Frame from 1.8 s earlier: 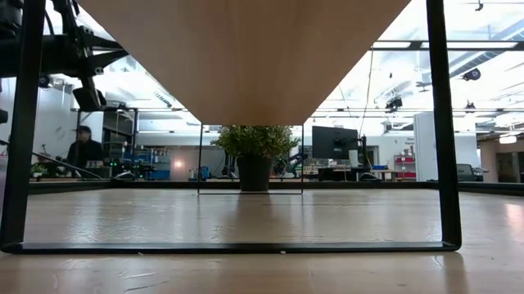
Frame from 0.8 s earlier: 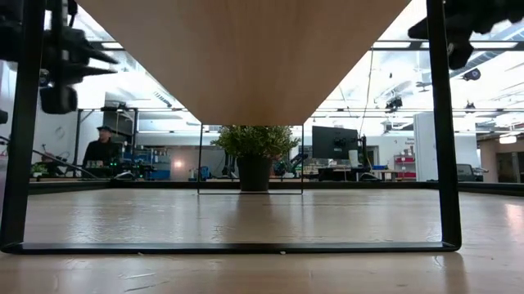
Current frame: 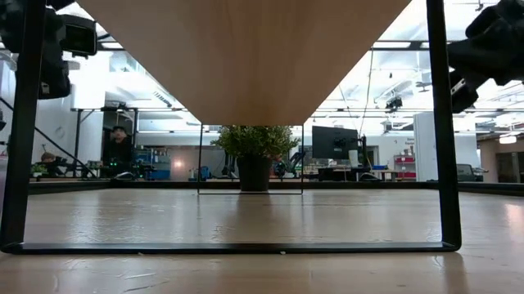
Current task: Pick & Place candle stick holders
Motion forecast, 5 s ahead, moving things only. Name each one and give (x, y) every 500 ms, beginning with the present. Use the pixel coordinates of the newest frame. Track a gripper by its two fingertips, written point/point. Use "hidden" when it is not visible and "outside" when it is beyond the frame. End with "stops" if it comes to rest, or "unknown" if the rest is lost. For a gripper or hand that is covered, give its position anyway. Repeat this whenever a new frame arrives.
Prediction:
robot's left gripper: (70, 102)/(70, 87) (35, 118)/(23, 104) (13, 139)/outside (7, 165)/outside outside outside outside outside (67, 46)/(67, 46) (195, 32)/(195, 32) (233, 66)/(233, 66)
robot's right gripper: (435, 53)/(435, 53) (437, 55)/(437, 55) (435, 58)/(435, 58) (433, 68)/(433, 68) stops

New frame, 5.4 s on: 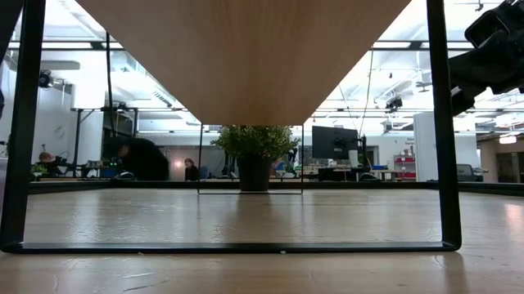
pink ribbed glass candlestick holder: (2, 176) (2, 176) (2, 176) (2, 176) (2, 176) (2, 176) (2, 176) (3, 176) (3, 101) (3, 56) hidden
robot's left gripper: (246, 62)/(246, 60) (242, 54)/(243, 52) (174, 26)/(171, 10) (118, 65)/(110, 45) (47, 131)/(21, 109) (59, 153)/(24, 130) (44, 193)/(3, 181) (35, 195)/(11, 189) (1, 167)/outside (67, 39)/(67, 38) (186, 37)/(186, 37)

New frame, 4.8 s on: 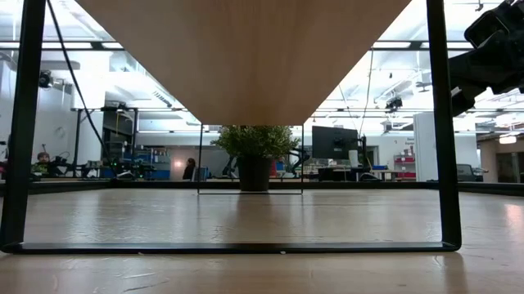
robot's left gripper: (158, 24)/(158, 23) (196, 60)/(196, 59) (207, 59)/(207, 56) (124, 20)/(117, 7) outside outside outside outside outside outside (51, 43)/(51, 42)

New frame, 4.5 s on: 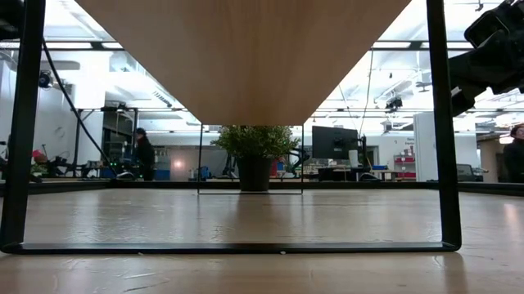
pink ribbed glass candlestick holder: hidden hidden (152, 179) (167, 179) (191, 180) (218, 179) (248, 179) (278, 180) (284, 178) (269, 179) (246, 179)
robot's left gripper: outside (51, 43)/(51, 42) (79, 50)/(79, 50) (95, 95)/(83, 86) (152, 140)/(142, 133) (180, 155)/(176, 149) (180, 153)/(182, 139) (172, 150)/(184, 129) (180, 140)/(195, 118) (166, 144)/(182, 121) (145, 144)/(163, 120)
robot's right gripper: (433, 68)/(433, 68) (433, 68)/(433, 68) (433, 68)/(433, 68) (433, 68)/(433, 68) (433, 68)/(433, 68) (433, 68)/(433, 68) (433, 68)/(433, 68) (416, 74)/(416, 74) (412, 69)/(412, 69) (424, 120)/(424, 121) (407, 160)/(405, 169)

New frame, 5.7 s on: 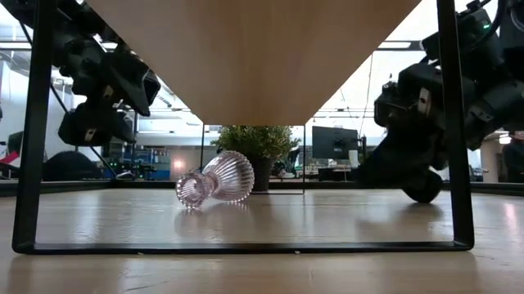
pink ribbed glass candlestick holder: (217, 179) (228, 179) (239, 179) (257, 179) (269, 179) (275, 179) (264, 179) (203, 179) (140, 179) (75, 179) (26, 180)
wooden shelf with black metal legs: (252, 102) (252, 102) (252, 102) (252, 102) (252, 102) (252, 102) (250, 102) (238, 102) (232, 102) stops
robot's left gripper: (143, 146)/(155, 121) (158, 160)/(162, 151) (167, 152)/(165, 145) (131, 186)/(132, 177) (87, 207)/(98, 192) (99, 190)/(114, 172) (99, 188)/(114, 170) (98, 182)/(114, 163) (123, 147)/(131, 130) (105, 142)/(105, 122) (30, 167)/(38, 124)
robot's right gripper: (362, 198)/(363, 203) (381, 176)/(381, 181) (381, 182)/(383, 188) (358, 192)/(361, 198) (351, 205)/(351, 205) (321, 204)/(321, 204) (307, 178)/(307, 179) (317, 204)/(317, 204) (394, 179)/(394, 179) (408, 156)/(408, 156) (380, 170)/(380, 171)

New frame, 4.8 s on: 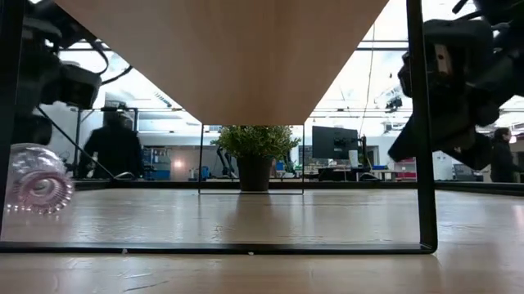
pink ribbed glass candlestick holder: (34, 179) (12, 182) (22, 167) (49, 115) hidden hidden hidden hidden hidden hidden hidden
robot's left gripper: (38, 160)/(42, 124) outside/(7, 147) (27, 158)/(27, 153) (56, 95)/(56, 90) outside outside outside outside outside outside outside
robot's right gripper: (388, 154)/(388, 154) (382, 196)/(382, 196) (387, 189)/(388, 189) (403, 170)/(403, 170) (375, 34)/(375, 34) outside outside outside outside outside outside

